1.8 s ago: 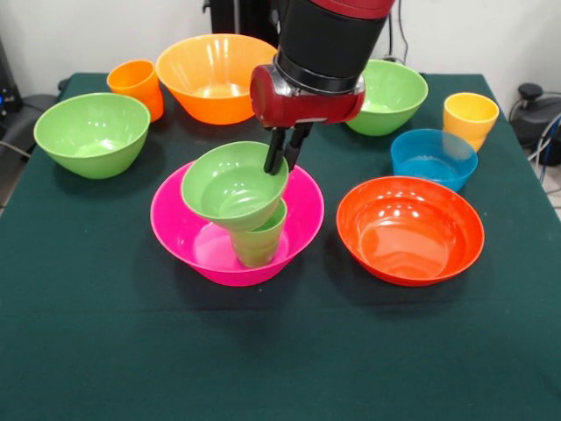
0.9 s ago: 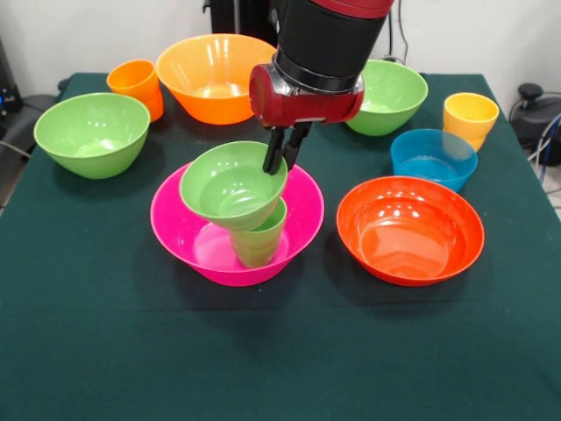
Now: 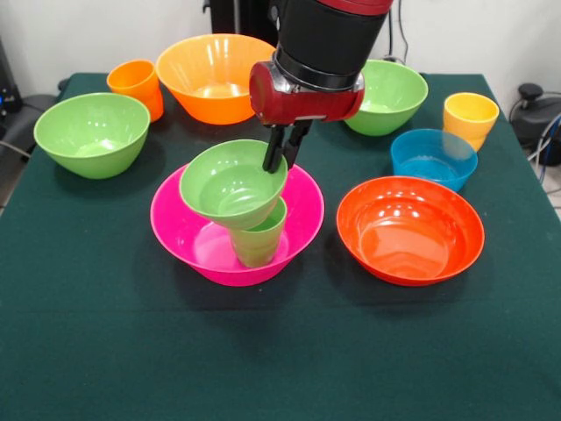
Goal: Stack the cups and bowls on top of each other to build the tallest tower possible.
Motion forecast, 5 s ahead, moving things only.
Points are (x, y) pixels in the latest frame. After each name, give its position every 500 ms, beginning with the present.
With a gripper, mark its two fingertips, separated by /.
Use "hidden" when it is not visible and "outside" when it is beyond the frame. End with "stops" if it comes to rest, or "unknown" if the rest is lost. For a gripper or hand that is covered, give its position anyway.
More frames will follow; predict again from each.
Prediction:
small green bowl: (233, 184) (236, 182) (240, 178) (242, 177) (242, 176) (241, 176) (243, 177) (249, 181) (255, 182) stops
gripper: (280, 170)/(280, 170) (282, 168)/(282, 168) (285, 164)/(285, 164) (286, 162)/(286, 162) (287, 162)/(287, 162) (284, 161)/(284, 161) (286, 163)/(286, 163) (294, 166)/(294, 166) (299, 167)/(299, 167) stops

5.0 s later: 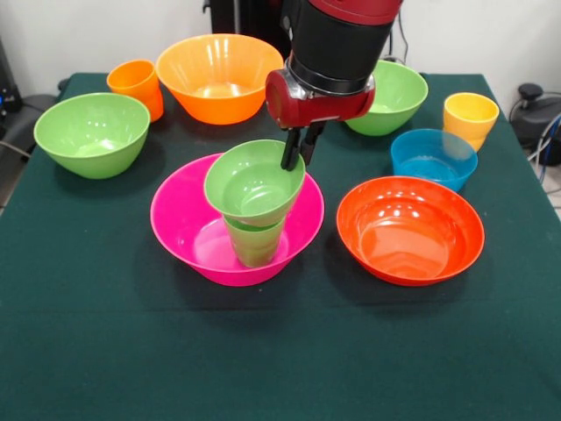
small green bowl: (254, 182) (254, 183) (254, 183) (254, 183) (254, 183) (254, 183) (248, 184) (241, 186) (246, 190) (251, 192) (250, 192)
gripper: (298, 167)/(298, 167) (298, 168)/(298, 168) (298, 168)/(298, 168) (298, 168)/(298, 168) (298, 168)/(298, 168) (297, 168)/(297, 168) (295, 169)/(295, 169) (285, 170)/(285, 170) (289, 177)/(289, 177) (294, 178)/(294, 178) (317, 176)/(286, 183)

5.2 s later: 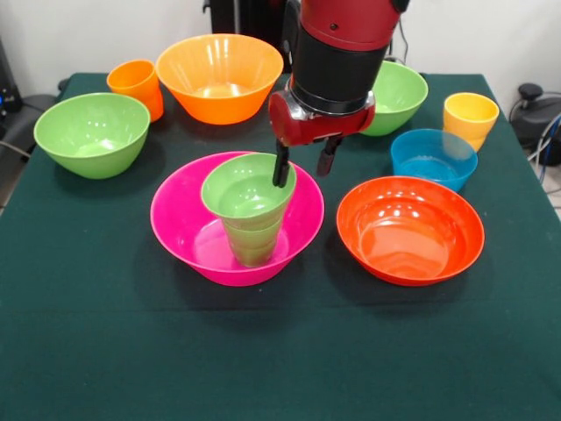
gripper: (319, 176)/(288, 183) (320, 175)/(288, 182) (315, 155)/(281, 160) (319, 134)/(286, 139) (366, 137)/(339, 145) (407, 132)/(383, 141) (401, 138)/(379, 148) (398, 136)/(375, 146) (388, 120)/(364, 128) (378, 113)/(355, 122) (370, 108)/(347, 118)

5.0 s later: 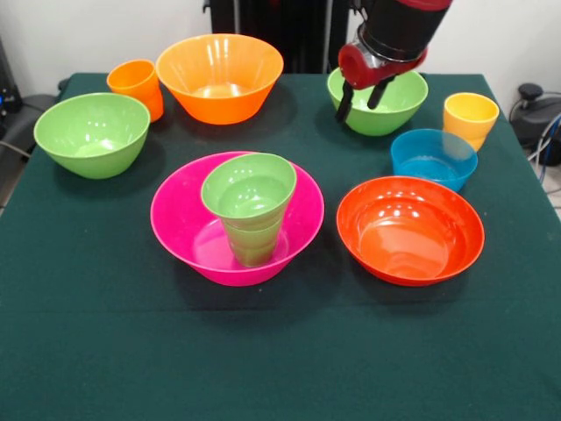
gripper: (371, 108)/(348, 118) (367, 108)/(345, 118) (378, 110)/(357, 121) (384, 106)/(363, 119) (371, 110)/(352, 122) (363, 113)/(344, 125) (360, 113)/(342, 125) (360, 110)/(341, 122) (358, 98)/(340, 110) (360, 88)/(342, 101) (364, 100)/(348, 113)

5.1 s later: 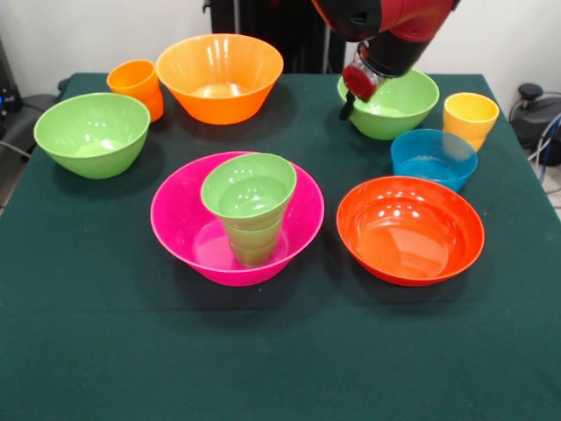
large green bowl: (388, 101) (389, 101) (390, 100) (389, 102) (386, 107) (379, 100) (377, 79) (403, 34) (433, 0) (431, 15) (431, 52)
gripper: (365, 103)/(349, 116) (371, 116)/(360, 125) (366, 120)/(366, 121) (367, 120)/(367, 120) (355, 112)/(355, 112) (342, 102)/(342, 102) (336, 76)/(336, 76) (359, 14)/(359, 14) outside outside (371, 41)/(371, 41)

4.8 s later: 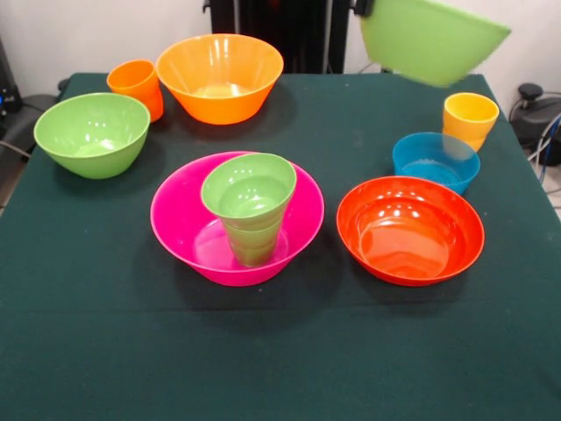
large green bowl: (432, 37) (430, 74) (425, 59) (391, 63) (306, 76) (273, 86) (309, 89) (317, 87) (301, 84) (286, 84) (277, 87)
gripper: (375, 13)/(375, 13) (369, 56)/(369, 56) (362, 38)/(362, 38) (315, 46)/(315, 46) (227, 65)/(227, 65) (194, 78)/(194, 78) (230, 78)/(230, 78) (238, 73)/(238, 73) (215, 68)/(215, 68) (201, 70)/(201, 70) (194, 75)/(194, 75)

